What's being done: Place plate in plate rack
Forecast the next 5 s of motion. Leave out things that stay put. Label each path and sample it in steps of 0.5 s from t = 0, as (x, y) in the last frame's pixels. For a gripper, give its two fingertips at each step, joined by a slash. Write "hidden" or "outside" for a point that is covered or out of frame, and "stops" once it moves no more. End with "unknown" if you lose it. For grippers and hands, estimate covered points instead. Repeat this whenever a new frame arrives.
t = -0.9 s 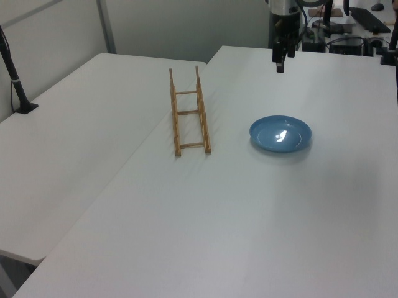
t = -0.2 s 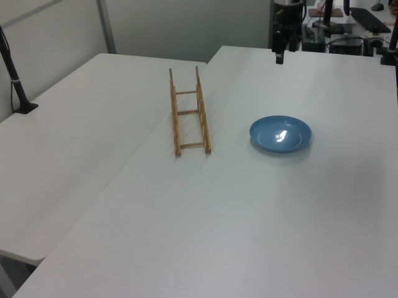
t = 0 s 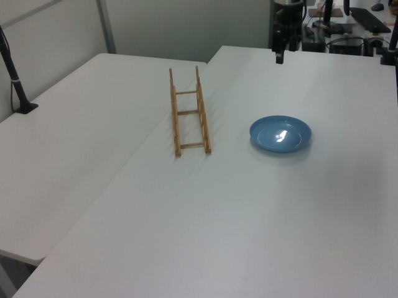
blue plate: (280, 133) (280, 133) (280, 133) (280, 133) (280, 133) (280, 133) (280, 133) (274, 124) (255, 91) (234, 52) (218, 36)
black robot gripper: (279, 63)/(292, 51) (276, 61)/(288, 50) (257, 51)/(266, 42) (273, 88)/(280, 80) (280, 105)/(282, 98) (283, 118)/(282, 111) (282, 121)/(281, 117) (276, 109)/(276, 107) (261, 74)/(262, 72) (243, 32)/(245, 31) (232, 16)/(232, 15)

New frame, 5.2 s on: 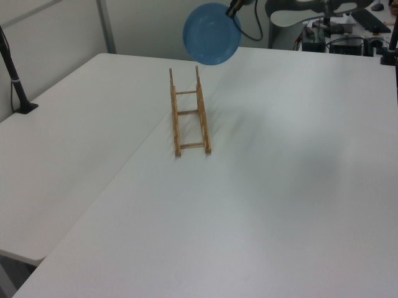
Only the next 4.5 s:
blue plate: (212, 34) (200, 34) (193, 46) (189, 53) (187, 61) (186, 71) stops
black robot gripper: (229, 16)/(228, 14) (217, 19)/(215, 17) (208, 34)/(206, 31) (204, 42)/(202, 40) (201, 50)/(199, 48) (201, 60)/(198, 57) (197, 60)/(200, 54) (185, 53)/(200, 47) (228, 65)/(248, 56) (282, 60)/(295, 50)

